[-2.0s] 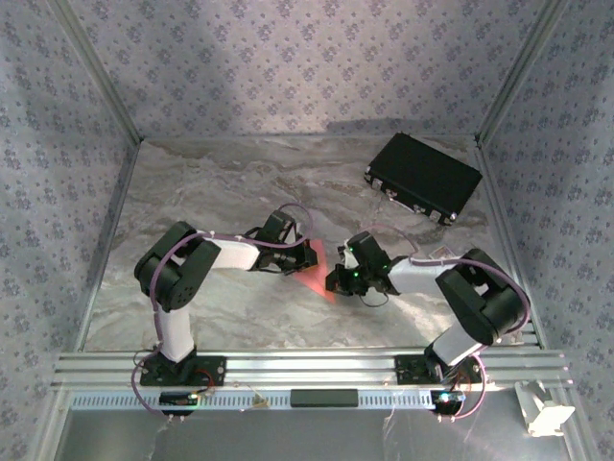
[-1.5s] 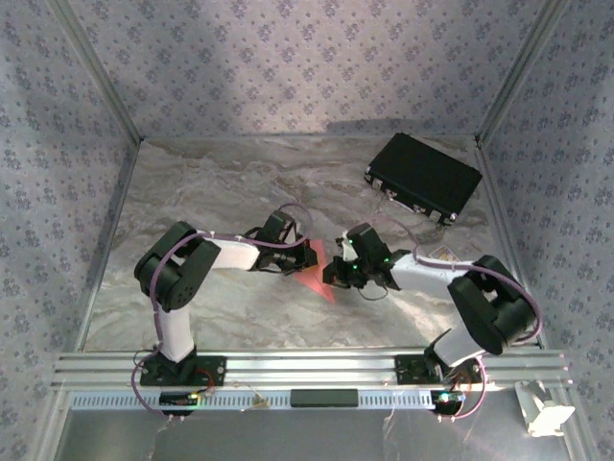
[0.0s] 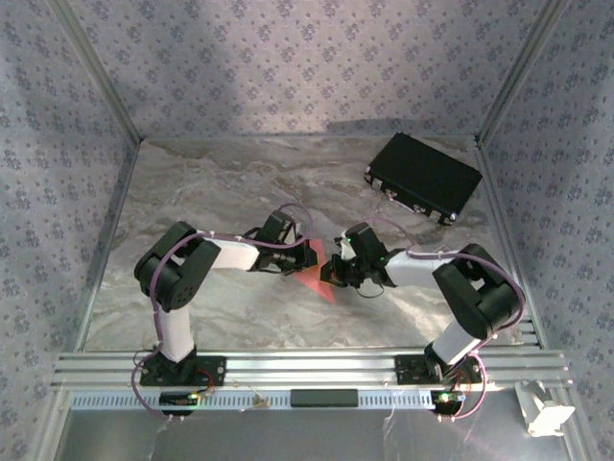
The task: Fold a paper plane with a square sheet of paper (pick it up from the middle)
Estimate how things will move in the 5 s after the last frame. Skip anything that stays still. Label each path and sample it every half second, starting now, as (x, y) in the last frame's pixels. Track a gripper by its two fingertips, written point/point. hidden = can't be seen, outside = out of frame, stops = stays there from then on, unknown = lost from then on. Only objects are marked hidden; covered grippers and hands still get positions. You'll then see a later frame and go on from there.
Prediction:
robot's left gripper: (317, 263)/(317, 263) (317, 262)/(318, 262) (318, 271)/(318, 271) (320, 274)/(320, 274) (317, 270)/(317, 270) (316, 262)/(316, 262) (317, 262)/(317, 262) (310, 251)/(310, 251) (299, 239)/(299, 239) (292, 237)/(293, 236) (307, 245)/(308, 245)

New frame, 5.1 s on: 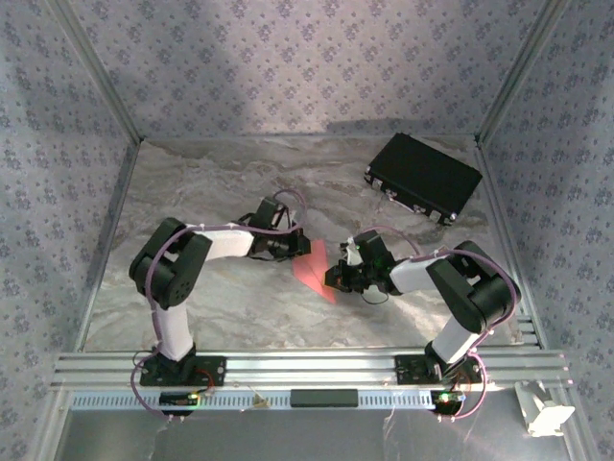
pink folded paper: (313, 268) (313, 268) (313, 268) (312, 268) (312, 268) (312, 268) (312, 268) (311, 268) (322, 254) (337, 246) (355, 233)
robot's left gripper: (310, 251)/(310, 251) (311, 255)/(312, 255) (309, 257)/(309, 257) (308, 256)/(308, 256) (308, 256)/(308, 256) (308, 256)/(308, 256) (308, 256)/(308, 256) (305, 254)/(310, 252) (292, 238)/(302, 235) (277, 233)/(288, 229) (267, 236)/(282, 231)
robot's right gripper: (324, 283)/(324, 283) (328, 284)/(328, 284) (330, 286)/(339, 291) (332, 300)/(341, 305) (329, 297)/(336, 302) (326, 289)/(333, 294) (327, 287)/(331, 290) (328, 287)/(328, 288) (338, 278)/(338, 278) (352, 274)/(352, 274) (370, 270)/(370, 270)

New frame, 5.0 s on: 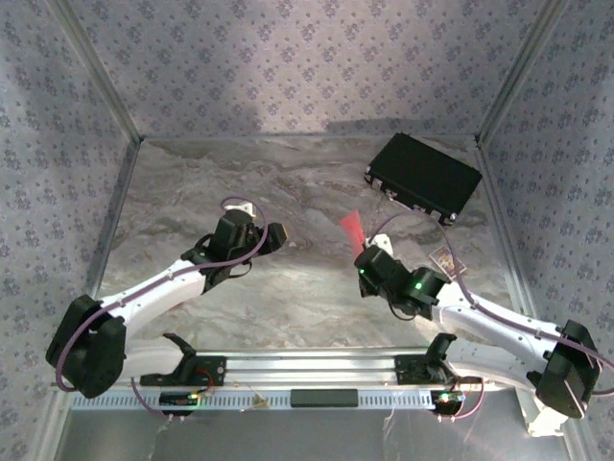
pink folded paper: (355, 233) (348, 245) (342, 256) (335, 267) (336, 268) (336, 268) (336, 270) (337, 273) stops
robot's left gripper: (266, 236)/(282, 231) (260, 237)/(278, 231) (249, 239)/(266, 231) (251, 240)/(268, 232) (256, 244)/(272, 236) (259, 247)/(276, 239) (264, 243)/(281, 236) (277, 248)/(289, 243) (315, 251)/(319, 250) (330, 262)/(331, 262) (326, 270)/(326, 270)
robot's right gripper: (370, 270)/(370, 270) (368, 273)/(368, 273) (351, 289)/(354, 287) (334, 280)/(353, 276) (337, 275)/(362, 278) (338, 275)/(345, 277) (339, 279)/(344, 282) (333, 281)/(337, 287) (364, 264)/(368, 271) (374, 273)/(379, 279) (359, 276)/(367, 283)

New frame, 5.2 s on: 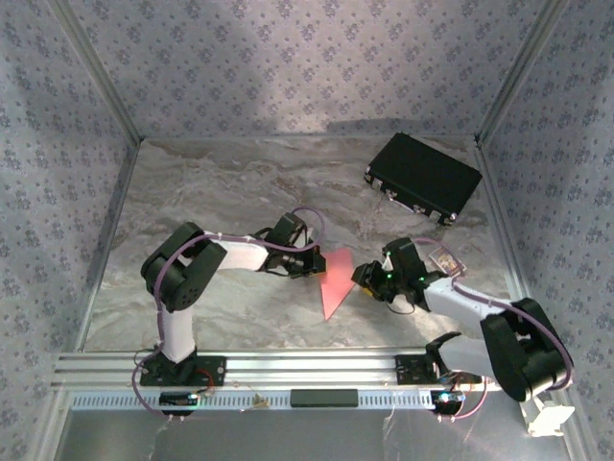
pink folded paper: (336, 279) (334, 279) (335, 278) (334, 278) (331, 276) (332, 275) (332, 274) (333, 274) (336, 270) (338, 266) (339, 265)
robot's left gripper: (325, 270)/(325, 270) (325, 270)/(325, 270) (325, 270)/(325, 270) (324, 270)/(326, 270) (322, 261)/(325, 260) (320, 272)/(321, 272) (321, 271)/(321, 271) (321, 271)/(321, 271) (313, 263)/(321, 261) (320, 285)/(332, 291) (324, 288)/(336, 299)
robot's right gripper: (353, 278)/(361, 285) (346, 276)/(353, 283) (340, 265)/(346, 269) (344, 269)/(345, 270) (346, 274)/(346, 274) (346, 271)/(347, 273) (345, 267)/(348, 270) (346, 269)/(346, 270) (348, 266)/(348, 267) stops

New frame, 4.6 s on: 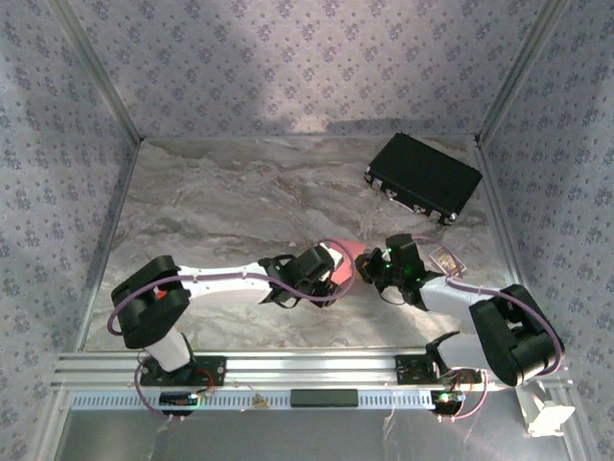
robot's right gripper: (352, 264)/(352, 264) (352, 264)/(352, 265) (352, 264)/(352, 264) (352, 265)/(352, 265) (352, 265)/(353, 266) (364, 259)/(370, 267) (367, 262)/(374, 270) (364, 260)/(370, 267) (344, 263)/(347, 265) (331, 261)/(334, 262) (332, 259)/(334, 260)

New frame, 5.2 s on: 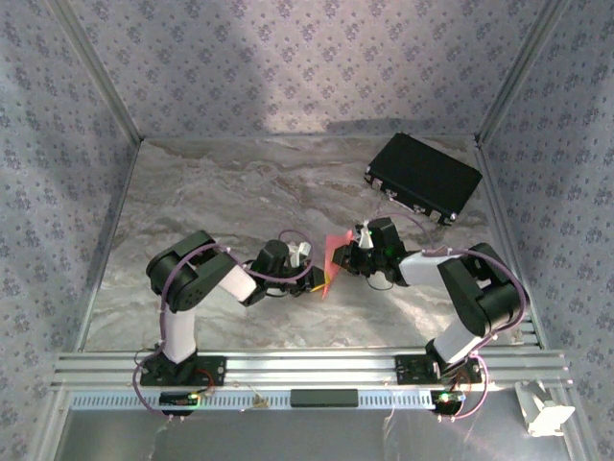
robot's left gripper: (329, 281)/(329, 281) (329, 280)/(329, 280) (329, 280)/(329, 280) (329, 281)/(330, 279) (329, 282)/(330, 282) (329, 284)/(329, 284) (327, 288)/(327, 288) (327, 290)/(327, 289) (326, 294)/(326, 294) (325, 296)/(325, 296) (319, 304)/(320, 304)

